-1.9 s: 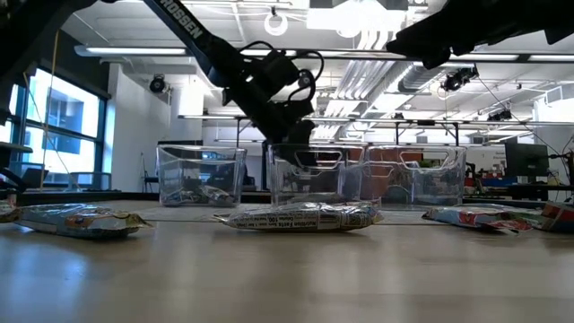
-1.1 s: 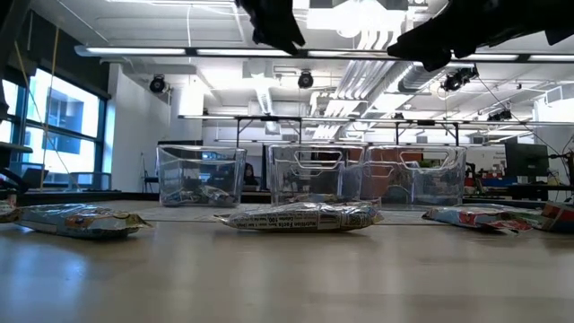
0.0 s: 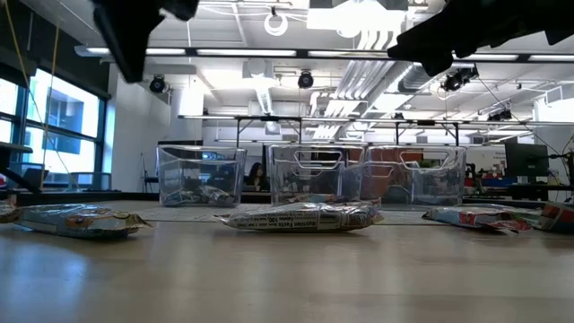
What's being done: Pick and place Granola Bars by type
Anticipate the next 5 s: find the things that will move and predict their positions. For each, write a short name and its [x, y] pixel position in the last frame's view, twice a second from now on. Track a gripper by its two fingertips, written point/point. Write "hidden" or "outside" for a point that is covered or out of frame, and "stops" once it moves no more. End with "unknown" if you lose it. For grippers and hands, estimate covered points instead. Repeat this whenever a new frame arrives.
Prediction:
blue and orange granola bar: [81, 221] [81, 221] [81, 221] [82, 221] [85, 222] [86, 222] [88, 222] [145, 205] [217, 184] [289, 163] [303, 168]
robot's left gripper: [130, 86]/[136, 85] [117, 145]/[84, 129] [109, 186]/[60, 182] [100, 215]/[46, 220] [98, 216]/[53, 218] [95, 225]/[29, 235] [93, 238]/[52, 248] [191, 179]/[182, 181] [303, 97]/[308, 97] [311, 151]/[317, 150] [310, 177]/[315, 177]
robot's right gripper: [397, 40]/[390, 50] [398, 44]/[391, 53] [398, 45]/[391, 53] [398, 46]/[391, 54] [398, 46]/[391, 54] [398, 46]/[391, 54] [399, 48]/[391, 56] [399, 48]/[391, 56] [399, 48]/[391, 56] [399, 61]/[392, 68] [396, 69]/[389, 76]

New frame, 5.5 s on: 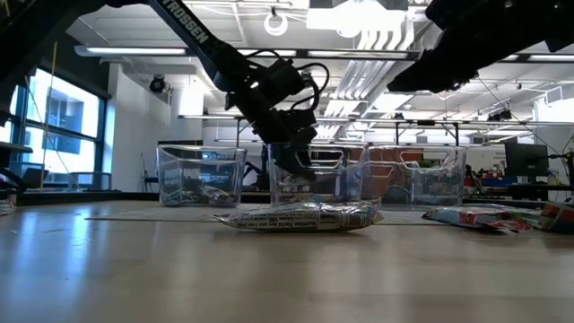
blue and orange granola bar: [303, 179] [303, 179] [303, 180] [303, 182] [303, 185] [303, 189] stops
green and silver granola bar: [504, 213] [504, 213] [504, 213] [504, 213] [504, 213] [504, 213] [504, 213] [504, 213] [502, 212] [495, 202] [427, 152]
robot's left gripper: [310, 178]/[314, 178] [310, 178]/[315, 178] [310, 177]/[315, 177] [310, 176]/[316, 176] [309, 176]/[317, 176] [312, 146]/[321, 144] [304, 73]/[311, 66] [295, 57]/[303, 48] stops
robot's right gripper: [395, 80]/[389, 85] [396, 81]/[390, 86] [396, 81]/[390, 86] [396, 80]/[390, 86] [396, 80]/[390, 86] [398, 89]/[393, 93] [472, 159]/[470, 160] [494, 192]/[493, 188] [493, 221]/[491, 215] [494, 218]/[493, 216] [418, 143]/[417, 146]

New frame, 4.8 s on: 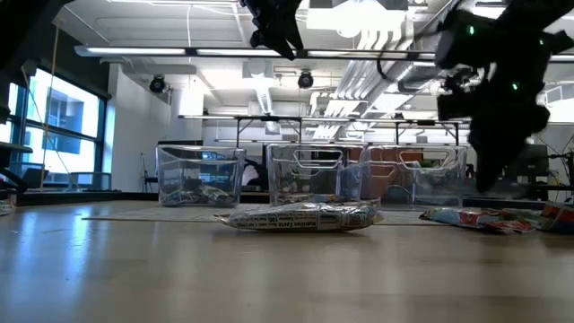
green and silver granola bar: [487, 187] [338, 100] [316, 162] [312, 180] [311, 186] stops
robot's left gripper: [294, 58]/[301, 49] [297, 57]/[304, 48] [286, 63]/[292, 55] [284, 64]/[291, 57] [285, 64]/[292, 56] [287, 63]/[294, 54] stops
robot's right gripper: [476, 189]/[475, 189] [336, 105]/[337, 105] [313, 175]/[315, 173] [315, 170]/[317, 166] [345, 124]/[335, 122] [339, 169]/[327, 164] [348, 191]/[337, 185] [328, 177]/[321, 170] [331, 177]/[321, 169] [347, 184]/[327, 177] [342, 217]/[323, 206]

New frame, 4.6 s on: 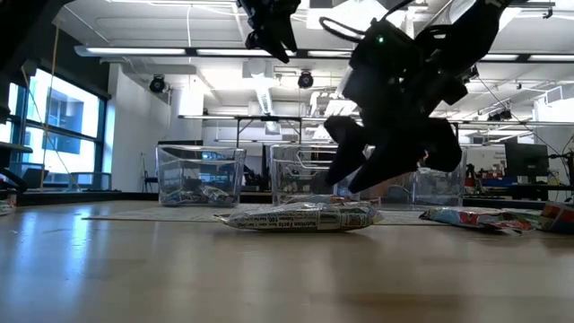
red and blue granola bar: [343, 210] [342, 211] [341, 212] [343, 196] [352, 190] [371, 209] [371, 209] [371, 209] [371, 209] [373, 210] [375, 196]
robot's right gripper: [348, 190]/[328, 183] [347, 222]/[327, 211] [349, 224]/[334, 217] [347, 157]/[338, 150] [360, 64]/[355, 65] [368, 176]/[356, 173] [351, 199]/[345, 194] [357, 203]/[349, 199] [365, 201]/[355, 193] [373, 222]/[362, 213] [374, 217]/[367, 212]

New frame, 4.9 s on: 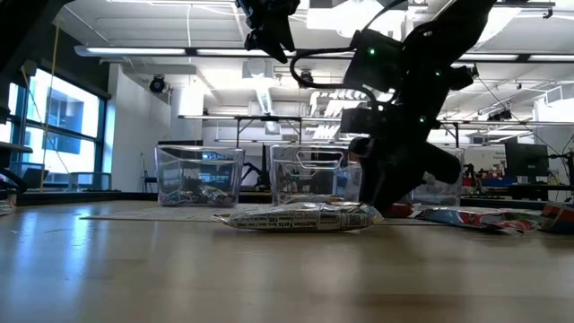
red and blue granola bar: [374, 210] [377, 140] [390, 120] [406, 166] [407, 197] stops
robot's right gripper: [373, 219]/[365, 213] [373, 162]/[369, 159] [392, 124]/[393, 123] [404, 172]/[406, 170] [402, 168]/[404, 163] [424, 110]/[425, 115] [502, 138]/[499, 143] [552, 175]/[513, 175] [571, 220]/[524, 215] outside/[555, 215] outside/[572, 218]

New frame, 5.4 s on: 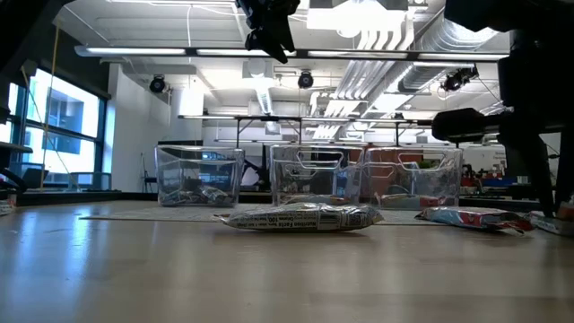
orange and white granola bar: [558, 221] [557, 219] [557, 219] [557, 219] [495, 185] [417, 142] [394, 162] [402, 186] [407, 196] stops
light blue and red granola bar: [476, 219] [476, 219] [476, 219] [476, 219] [457, 218] [433, 216] [428, 216] stops
robot's right gripper: [559, 217]/[558, 217] [535, 204]/[535, 204] outside/[533, 204] outside/[534, 235] [554, 232]/[518, 224] [392, 136]/[386, 129] [375, 164]/[374, 161] [376, 169]/[377, 165] [371, 140]/[371, 137] [410, 97]/[390, 101] [407, 130]/[388, 132]

